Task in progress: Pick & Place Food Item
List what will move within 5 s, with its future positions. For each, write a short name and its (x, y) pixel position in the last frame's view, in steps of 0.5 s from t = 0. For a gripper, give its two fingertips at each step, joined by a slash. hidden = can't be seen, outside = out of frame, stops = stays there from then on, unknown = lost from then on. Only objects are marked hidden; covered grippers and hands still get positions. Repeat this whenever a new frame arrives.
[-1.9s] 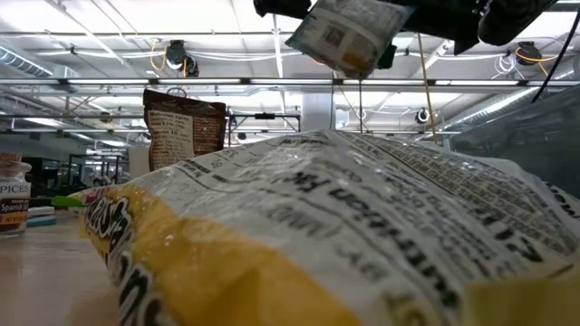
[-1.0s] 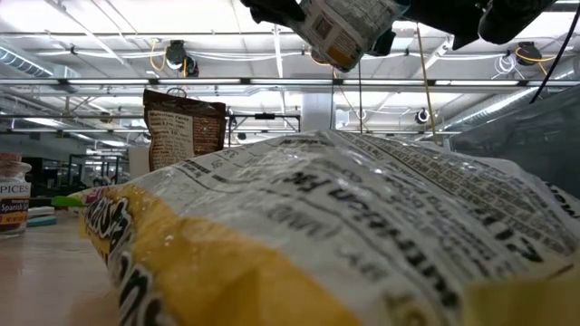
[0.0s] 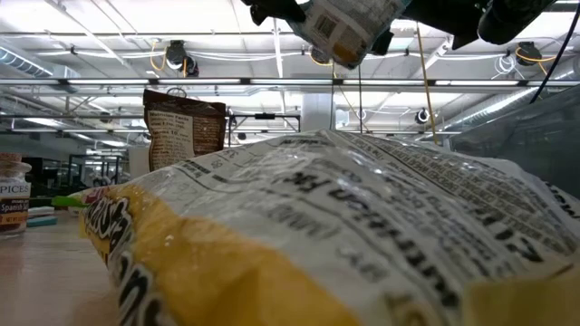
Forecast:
white and teal snack bag: (353, 15) (309, 15) (328, 7) (317, 18) (296, 23) (290, 21) (294, 21) (303, 22) (326, 17) (360, 10) (407, 6)
robot's left gripper: (304, 19)/(304, 18) outside outside outside outside outside outside outside outside outside outside

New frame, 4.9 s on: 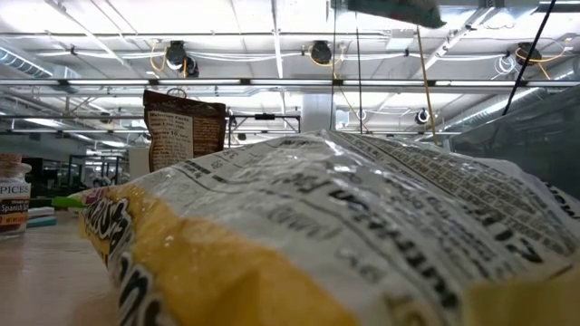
white and teal snack bag: (395, 5) (455, 11) (515, 18) (536, 33) (535, 62) (528, 87) (520, 102) (508, 107) (512, 115) (513, 121) (507, 116)
robot's right gripper: outside outside outside outside outside (552, 31)/(552, 31) (527, 58)/(527, 58) (506, 66)/(506, 66) (516, 69)/(516, 69) (520, 85)/(520, 85) (513, 82)/(513, 82)

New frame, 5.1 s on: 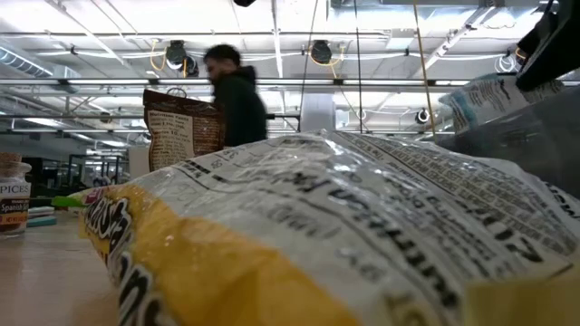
robot's left gripper: outside outside outside outside outside outside outside outside outside outside (146, 6)/outside
robot's right gripper: (510, 77)/(510, 77) (505, 76)/(505, 76) (506, 79)/(506, 79) (507, 80)/(507, 80) (509, 78)/(505, 80) (510, 76)/(504, 80) (513, 68)/(501, 76) outside outside outside outside

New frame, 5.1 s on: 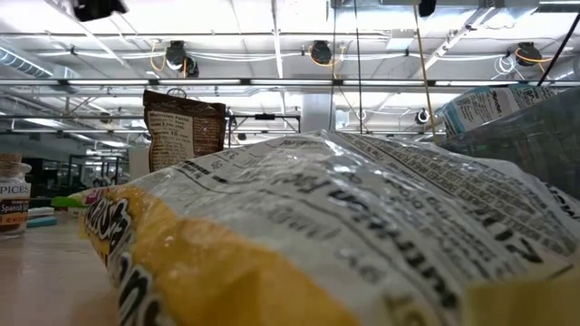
metal spoon with pale handle: (29, 211) (29, 211) (29, 211) (29, 211) (29, 211) (18, 186) hidden (27, 210) stops
robot's left gripper: (123, 15)/outside (41, 19)/outside outside outside outside outside outside outside (9, 126)/(12, 125) outside/(17, 136) outside/(20, 164)
robot's right gripper: outside outside/(350, 3) outside stops

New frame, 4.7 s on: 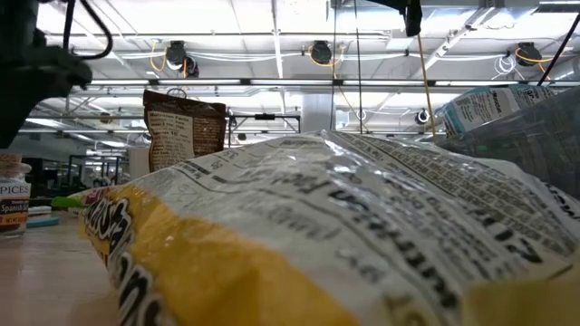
metal spoon with pale handle: (27, 210) (27, 210) (27, 210) (27, 210) (29, 210) (36, 211) (33, 148) (80, 43) (156, 21) (221, 16) (254, 4)
robot's left gripper: outside outside/(24, 173) outside/(33, 203) outside/(31, 223) outside/(19, 225) (18, 217)/(20, 217) (16, 142)/(18, 142) (81, 52)/(82, 51) (146, 33)/(146, 32) (201, 33)/(200, 32) (245, 15)/(244, 15)
robot's right gripper: outside outside outside outside outside outside/(351, 1) outside/(351, 1) outside outside outside outside/(302, 1)

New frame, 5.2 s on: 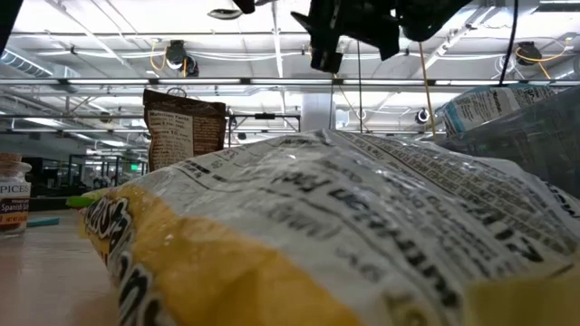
metal spoon with pale handle: (258, 5) (258, 6) (260, 6) (273, 5) (297, 6) hidden hidden hidden (308, 11) (321, 9) (323, 9)
robot's left gripper: (246, 16)/(245, 16) (245, 18)/(245, 18) (245, 18)/(244, 18) (245, 17)/(244, 17) (262, 10)/(257, 11) outside outside outside outside outside outside
robot's right gripper: outside/(294, 10) outside/(278, 9) outside/(279, 2) outside outside outside outside outside (306, 18)/(306, 19) (316, 7)/(317, 7) (319, 6)/(319, 6)

